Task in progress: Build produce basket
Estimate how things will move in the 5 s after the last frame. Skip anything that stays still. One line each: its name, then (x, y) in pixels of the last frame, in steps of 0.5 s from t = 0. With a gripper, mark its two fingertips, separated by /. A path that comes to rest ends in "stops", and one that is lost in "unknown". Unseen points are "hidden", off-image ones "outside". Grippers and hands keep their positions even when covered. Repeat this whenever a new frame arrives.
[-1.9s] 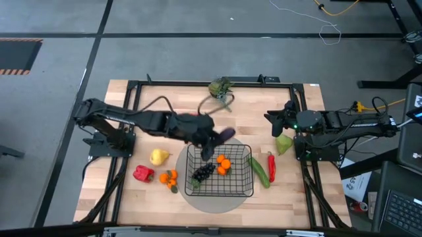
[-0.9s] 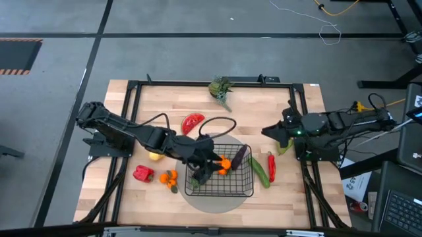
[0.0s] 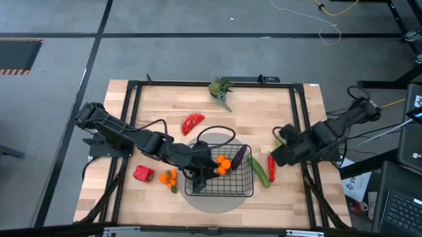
robot's left gripper: (220, 167)/(220, 176) (173, 179)/(176, 186) (168, 171)/(171, 179) (170, 175)/(172, 182) (171, 177)/(174, 184) (171, 178)/(173, 185) (169, 180)/(172, 187) (167, 186)/(170, 193) (165, 183)/(168, 190) stops
robot's right gripper: (279, 152)/(284, 149) (280, 160)/(284, 156) (277, 158)/(282, 155) (276, 157)/(280, 154) (275, 158)/(279, 154) (273, 159)/(278, 155) (271, 160)/(275, 157) stops

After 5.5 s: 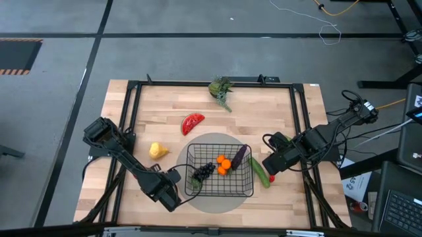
cluster of small oranges: hidden hidden hidden (203, 166) (220, 167) (219, 178) (218, 182) stops
robot's left gripper: (165, 182)/(169, 188) (166, 186)/(166, 186) (160, 174)/(160, 174) (205, 164)/(205, 164) (218, 166)/(218, 166) (221, 162)/(223, 166) (221, 159)/(223, 164) (221, 157)/(223, 162) stops
robot's right gripper: (270, 162)/(275, 158) (270, 162)/(275, 158) (269, 162)/(273, 159) (268, 162)/(273, 159) (269, 164)/(274, 160) (270, 164)/(274, 160) (273, 161)/(278, 157) (283, 148)/(288, 145) (285, 132)/(290, 129) (277, 156)/(281, 154) (271, 161)/(275, 160)

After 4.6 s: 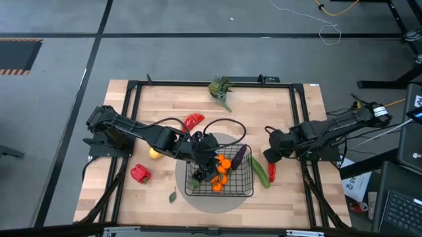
red chili pepper: (272, 167) (272, 167) (271, 168) (270, 169) (271, 168) (271, 168) (272, 167) (273, 166) (273, 166) (272, 165) (266, 149)
robot's right gripper: (271, 159)/(275, 157) (271, 162)/(276, 160) (267, 163)/(272, 161) (269, 162)/(270, 162) (271, 156)/(271, 156) (269, 154)/(269, 154) (270, 163)/(278, 160) (266, 166)/(276, 164) (270, 169)/(274, 168) (269, 168)/(270, 168) (268, 150)/(268, 149)

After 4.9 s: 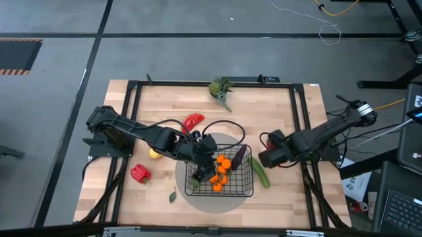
red chili pepper: (272, 151) (243, 142) (228, 161) (229, 177) stops
robot's left gripper: (215, 155)/(217, 160) (214, 161)/(215, 166) stops
robot's right gripper: (274, 154)/(274, 153) (245, 145)/(246, 144) (234, 154)/(239, 150) (252, 164)/(255, 159) (265, 160)/(269, 154) (265, 171)/(269, 166) (257, 176)/(260, 171) (259, 174)/(262, 169) (260, 173)/(264, 168) (257, 175)/(261, 170) (269, 173)/(273, 168)

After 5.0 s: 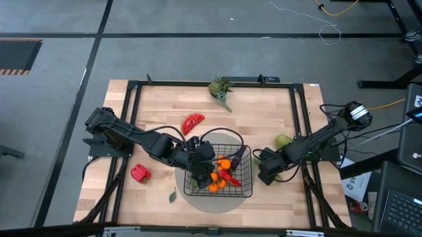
green cucumber: (268, 169) (268, 169) (269, 168) (262, 164) (242, 160) (223, 157) (214, 157) (208, 158) stops
robot's left gripper: (214, 161)/(216, 166) (214, 161)/(215, 166) (214, 161)/(215, 166) (214, 160)/(216, 165) (214, 160)/(216, 165) (214, 160)/(216, 165) (212, 159)/(214, 165) (184, 135)/(188, 139) (183, 114)/(186, 118) (186, 111)/(189, 114) (182, 115)/(187, 119)
robot's right gripper: (269, 173)/(273, 168) (269, 172)/(273, 167) (269, 171)/(271, 170) (273, 153)/(276, 151) (246, 152)/(247, 149) (236, 159)/(242, 146) (235, 158)/(242, 146) (237, 158)/(243, 145) (237, 156)/(244, 144) (249, 137)/(257, 127) (256, 125)/(266, 115)

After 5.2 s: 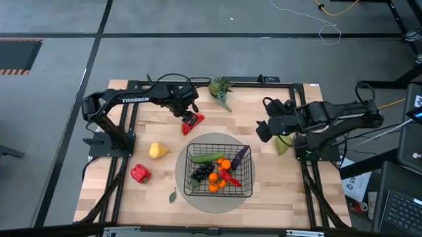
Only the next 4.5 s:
watermelon slice: (193, 123) (193, 123) (196, 123) (199, 122) (199, 118) (205, 129) (208, 154) (213, 161) stops
robot's left gripper: (184, 115)/(190, 120) (186, 116)/(193, 121) (188, 120)/(194, 125) (190, 122)/(192, 123) (194, 114)/(196, 115) (205, 121)/(206, 123) (206, 149)/(206, 152) (213, 154)/(212, 161) stops
robot's right gripper: (257, 122)/(267, 113) (265, 119)/(276, 111) (265, 119)/(276, 110) (265, 119)/(276, 110) (264, 119)/(275, 110) (262, 118)/(274, 110) (242, 114)/(251, 106) (236, 116)/(244, 107) stops

